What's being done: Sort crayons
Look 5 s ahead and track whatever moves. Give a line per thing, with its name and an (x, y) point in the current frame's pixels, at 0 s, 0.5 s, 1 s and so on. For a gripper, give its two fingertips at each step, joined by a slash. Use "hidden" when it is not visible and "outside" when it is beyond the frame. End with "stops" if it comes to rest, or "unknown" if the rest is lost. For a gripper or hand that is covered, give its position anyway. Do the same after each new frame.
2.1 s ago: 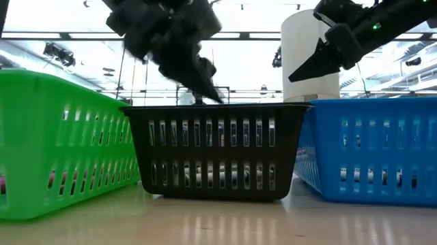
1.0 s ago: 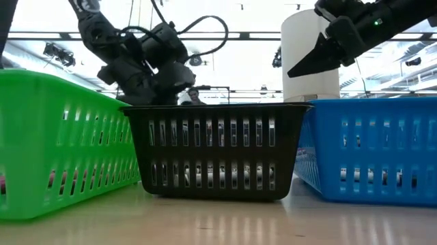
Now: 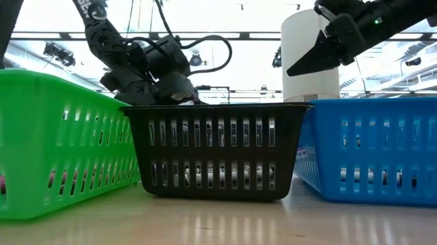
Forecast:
magenta crayon: hidden hidden hidden (217, 90) (213, 78) (156, 31) (96, 76) hidden hidden hidden hidden
robot's left gripper: (176, 174)/(171, 175) (169, 166)/(169, 166) (187, 122)/(187, 122) (202, 96)/(202, 96) (205, 87)/(205, 87) (140, 61)/(134, 62) (93, 98)/(78, 99) (157, 104)/(139, 110) (203, 126)/(203, 126) (215, 155)/(222, 156) (204, 163)/(212, 164)
robot's right gripper: (288, 73)/(289, 74) (288, 72)/(289, 73) (283, 62)/(285, 65) (281, 60)/(284, 64) (281, 57)/(281, 61) (281, 56)/(281, 60) (281, 55)/(281, 60) (281, 55)/(281, 60) (281, 54)/(281, 59) (286, 61)/(285, 65) (290, 58)/(288, 62)

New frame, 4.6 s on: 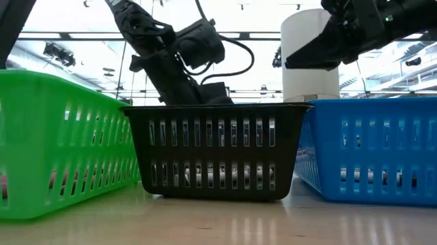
light pink crayon: hidden hidden hidden hidden hidden (254, 88) (265, 60) (268, 48) (277, 37) (280, 34) (281, 33)
robot's left gripper: (213, 157)/(221, 157) (198, 166)/(205, 167) (192, 171)/(192, 171) (197, 154)/(198, 154) (252, 103)/(252, 103) (258, 95)/(258, 95) (271, 49)/(272, 49) (272, 36)/(273, 36) (281, 26)/(281, 25) (285, 26)/(285, 25) (286, 19)/(287, 18)
robot's right gripper: (288, 61)/(286, 65) (290, 58)/(288, 62) (290, 59)/(288, 63) (290, 59)/(288, 63) (293, 68)/(290, 72) (298, 91)/(298, 93) (289, 101)/(291, 102) (281, 89)/(282, 92) (273, 80)/(274, 84) (274, 70)/(274, 74) (264, 51)/(264, 54)

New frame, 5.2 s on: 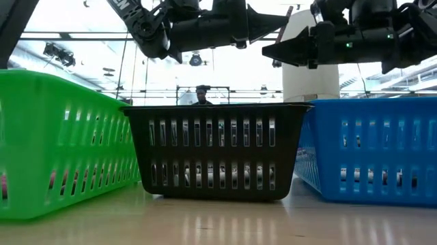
light pink crayon: (282, 33) (283, 36) (282, 44) (288, 50) (293, 57) (321, 66) (377, 61) (419, 57) hidden hidden hidden
robot's left gripper: (286, 19)/(287, 18) (287, 22)/(287, 21) (288, 31)/(288, 31) (287, 37)/(287, 37) (279, 57)/(281, 55) (255, 92)/(253, 91) (245, 95)/(243, 94) (242, 89)/(242, 90) (240, 85)/(242, 86) stops
robot's right gripper: (263, 49)/(262, 52) (262, 48)/(262, 49) (262, 49)/(263, 51) (262, 55)/(262, 55) (269, 66)/(269, 66) (304, 79)/(303, 81) (369, 71)/(367, 76) outside outside outside (379, 130)/(385, 132)

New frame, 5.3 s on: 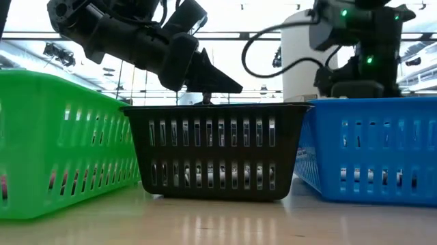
robot's left gripper: (239, 88)/(241, 89) (238, 91)/(240, 92) (221, 104)/(224, 110) (221, 103)/(224, 110) (221, 103)/(224, 110) (221, 103)/(224, 110) (221, 103)/(224, 110) (221, 104)/(224, 110) (221, 105)/(225, 111) (220, 106)/(225, 111) (221, 109)/(226, 114)
robot's right gripper: (365, 149)/(370, 148) (361, 163)/(368, 161) (356, 159)/(364, 158) (355, 160)/(358, 158) (368, 171)/(368, 170) (378, 166)/(378, 165) (393, 115)/(393, 117) outside outside (370, 108)/(373, 112) (305, 123)/(307, 123)

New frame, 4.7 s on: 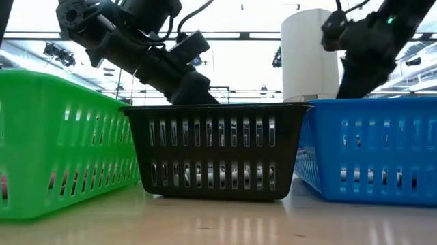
robot's left gripper: (220, 107)/(225, 111) (220, 117)/(225, 121) (214, 122)/(216, 130) (195, 109)/(197, 117) (179, 85)/(183, 89) stops
robot's right gripper: (335, 110)/(337, 111) (295, 128)/(297, 128) (282, 146)/(284, 145) (274, 149)/(277, 149) (273, 147)/(276, 147) (271, 156)/(274, 155) (274, 161)/(277, 160) (286, 155)/(287, 154) (299, 157)/(298, 156) (307, 164)/(306, 163) (306, 161)/(305, 161)

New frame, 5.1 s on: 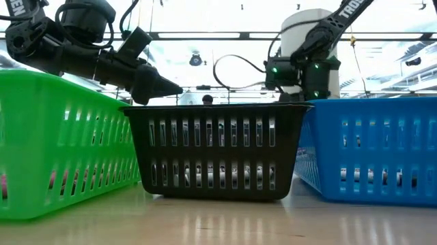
gray crayon: hidden hidden hidden (311, 89) (342, 127) hidden hidden hidden hidden hidden hidden
robot's left gripper: (179, 87)/(183, 90) (179, 87)/(183, 90) (179, 87)/(183, 90) (179, 90)/(183, 90) (182, 83)/(185, 78) (176, 82)/(178, 74) (186, 112)/(191, 108) (201, 126)/(207, 125) (212, 140)/(219, 140) (203, 152)/(209, 154) (203, 161)/(208, 162)
robot's right gripper: (306, 159)/(305, 159) (287, 136)/(286, 136) (294, 116)/(293, 118) (310, 94)/(308, 96) (334, 131)/(333, 132) (344, 122)/(339, 126) (297, 95)/(294, 94) (290, 118)/(290, 116) (293, 125)/(292, 123) (291, 123)/(291, 122) (290, 120)/(290, 120)

